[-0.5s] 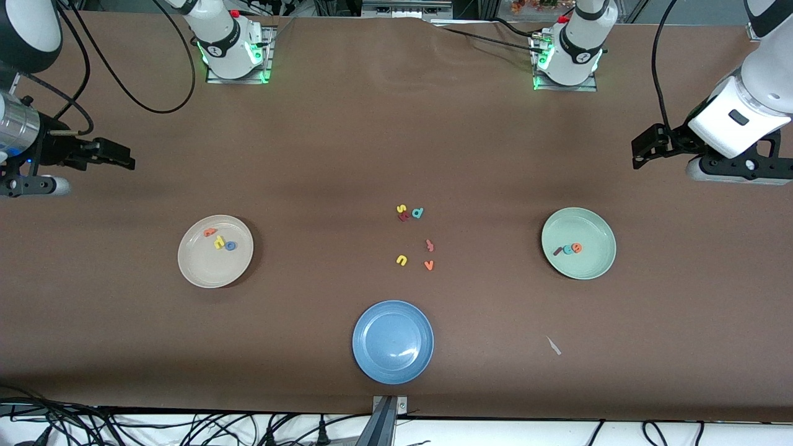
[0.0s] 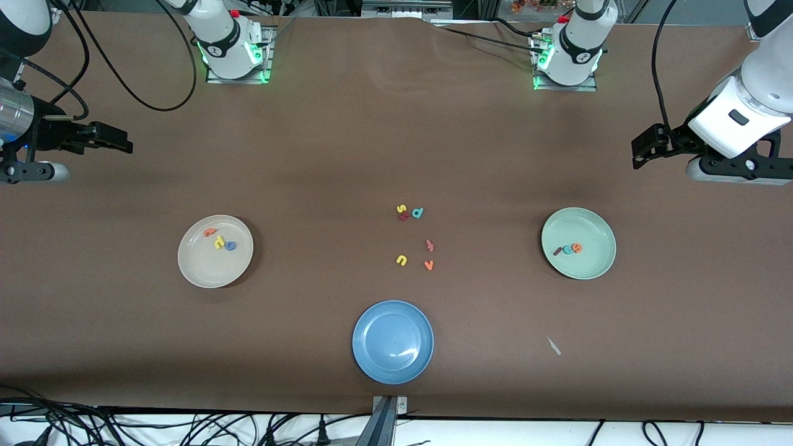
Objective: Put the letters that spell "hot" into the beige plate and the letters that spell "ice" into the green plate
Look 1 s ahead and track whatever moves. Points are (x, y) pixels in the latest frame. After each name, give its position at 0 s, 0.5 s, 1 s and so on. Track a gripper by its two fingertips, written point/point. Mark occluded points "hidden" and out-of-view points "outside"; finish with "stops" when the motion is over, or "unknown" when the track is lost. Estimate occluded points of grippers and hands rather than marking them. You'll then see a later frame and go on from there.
robot's right gripper: (87, 151)/(130, 150) (73, 151)/(118, 151) (71, 154)/(119, 154)

